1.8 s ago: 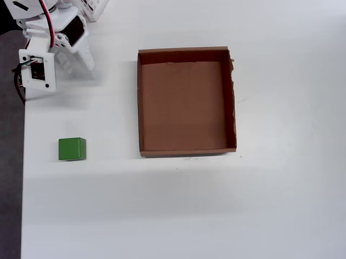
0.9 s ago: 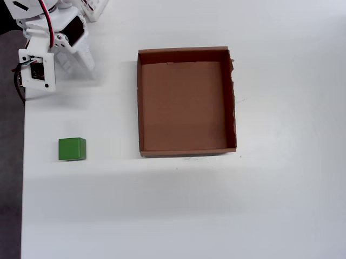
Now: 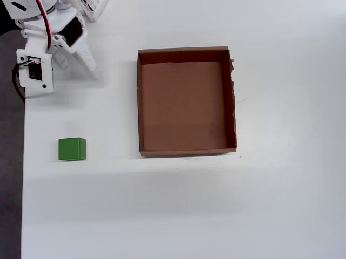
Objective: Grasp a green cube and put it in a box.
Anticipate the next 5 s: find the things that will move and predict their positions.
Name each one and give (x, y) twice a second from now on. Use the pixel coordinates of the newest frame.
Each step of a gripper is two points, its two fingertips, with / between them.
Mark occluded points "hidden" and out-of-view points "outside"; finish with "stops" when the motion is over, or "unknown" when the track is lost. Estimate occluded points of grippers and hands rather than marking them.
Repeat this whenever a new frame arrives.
green cube: (72, 149) (72, 149) (72, 149) (72, 149) (72, 149) (72, 149) (72, 149) (72, 149) (72, 150) (79, 153) (114, 139)
white robot gripper: (98, 78)/(67, 70) (93, 91)/(48, 79) (88, 134)/(37, 128) (93, 147)/(44, 144) (97, 150)/(52, 149) (95, 149)/(58, 148) (91, 148)/(61, 148) (90, 149)/(62, 149) (89, 149)/(62, 149) (98, 152)/(68, 153) (131, 137)/(101, 138)

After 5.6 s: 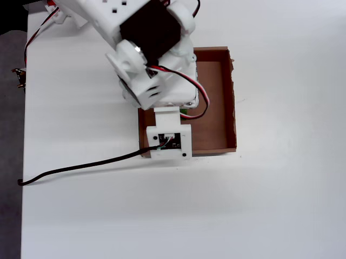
white robot gripper: (189, 106)/(162, 107) (191, 106)/(165, 107) (180, 111)/(149, 110) (159, 118)/(119, 115) (123, 112)/(80, 106) (92, 88)/(58, 79) (92, 70)/(70, 65) (92, 73)/(73, 69) (91, 74)/(71, 72) (91, 75)/(67, 74) (90, 76)/(67, 74)

